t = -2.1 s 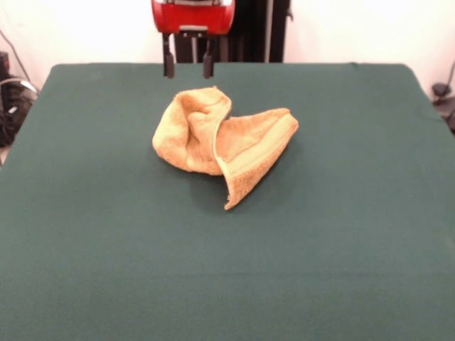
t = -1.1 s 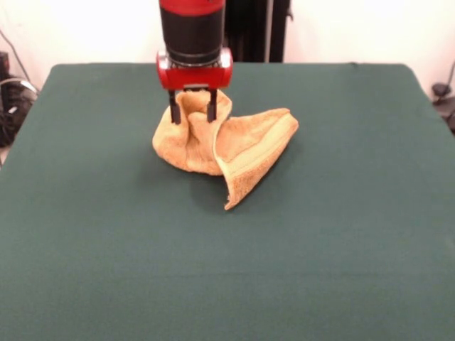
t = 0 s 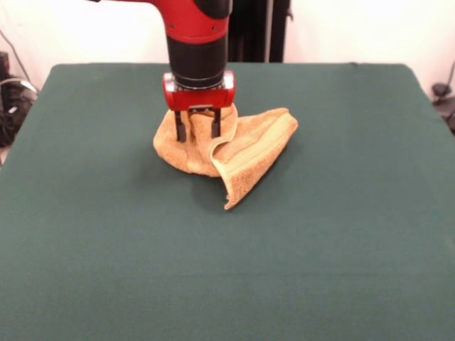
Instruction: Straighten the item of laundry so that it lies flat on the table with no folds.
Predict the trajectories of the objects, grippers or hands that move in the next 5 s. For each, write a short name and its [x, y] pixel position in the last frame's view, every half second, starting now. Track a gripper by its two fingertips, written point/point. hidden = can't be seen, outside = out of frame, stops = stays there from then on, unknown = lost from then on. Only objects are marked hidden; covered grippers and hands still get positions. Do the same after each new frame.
gripper: [214, 141]/[189, 142] [211, 139]/[185, 140] [213, 130]/[187, 131] [233, 134]/[207, 135] [258, 129]/[234, 132] [255, 128]/[230, 130] [241, 124]/[215, 126] [223, 114]/[196, 114] [220, 114]/[193, 114] [223, 115]/[195, 115] [223, 103]/[195, 103]

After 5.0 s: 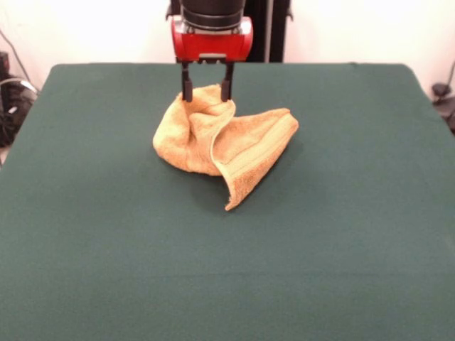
gripper: [224, 102]/[196, 102] [225, 102]/[198, 102] [220, 107]/[191, 107] [223, 104]/[193, 103] [242, 102]/[210, 102] [244, 103]/[212, 103] [231, 121]/[201, 121] [230, 143]/[201, 144] [234, 150]/[206, 151] [236, 152]/[209, 153] [237, 163]/[210, 165]

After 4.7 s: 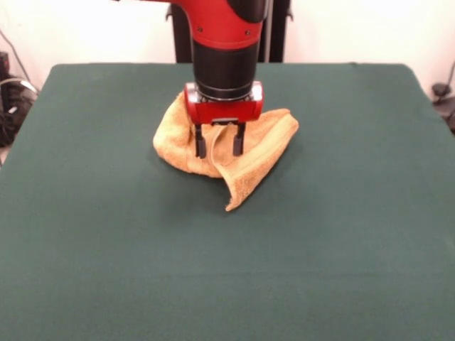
gripper: [236, 158]/[209, 159] [236, 164]/[210, 165] [236, 163]/[210, 165] [235, 162]/[209, 163] [234, 160]/[207, 161] [221, 160]/[221, 160] [221, 160]/[221, 160] [219, 158]/[219, 158] [223, 144]/[223, 144] [227, 137]/[227, 137] [231, 131]/[231, 131]

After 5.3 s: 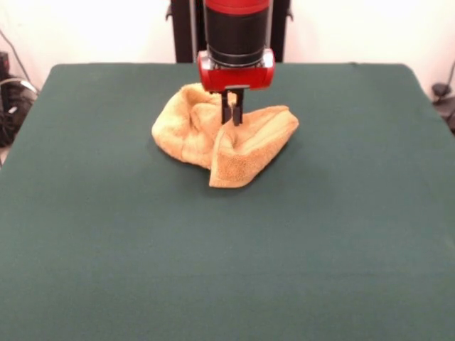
orange towel: [222, 134] [227, 127] [234, 121] [239, 114] [244, 105] [248, 98] [255, 92] [257, 87] [262, 82] [266, 75] [270, 69]
gripper: [235, 126]/[235, 126] [254, 115]/[254, 115] [264, 106]/[264, 106] [273, 97]/[273, 97] [277, 80]/[277, 80] [281, 69]/[281, 69] [291, 64]/[291, 64] [293, 56]/[293, 56] [298, 51]/[298, 51] [301, 41]/[301, 41] [308, 36]/[308, 36]

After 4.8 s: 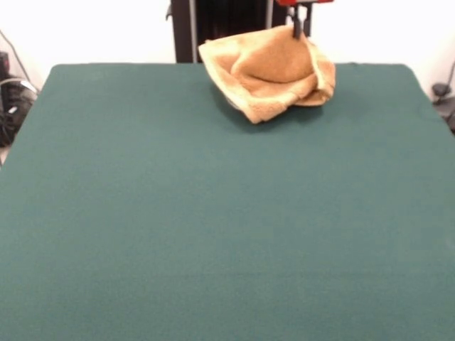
orange towel: [269, 72] [273, 66] [274, 65] [277, 58] [279, 53] [279, 60] [275, 76] [271, 90] [271, 96] [269, 103] [268, 111]
gripper: [304, 39]/[304, 39] [310, 32]/[310, 32] [312, 29]/[312, 29] [315, 18]/[315, 18] [316, 12]/[316, 12] [314, 16]/[314, 16] [297, 48]/[297, 48] [273, 75]/[273, 75] [270, 88]/[270, 88] [268, 91]/[268, 91] [271, 98]/[271, 98]

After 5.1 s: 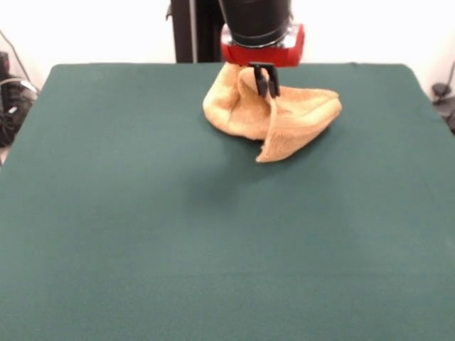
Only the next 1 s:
orange towel: [268, 112] [267, 124] [240, 136]
gripper: [272, 98]/[272, 98] [265, 111]/[265, 111] [204, 119]/[204, 119]

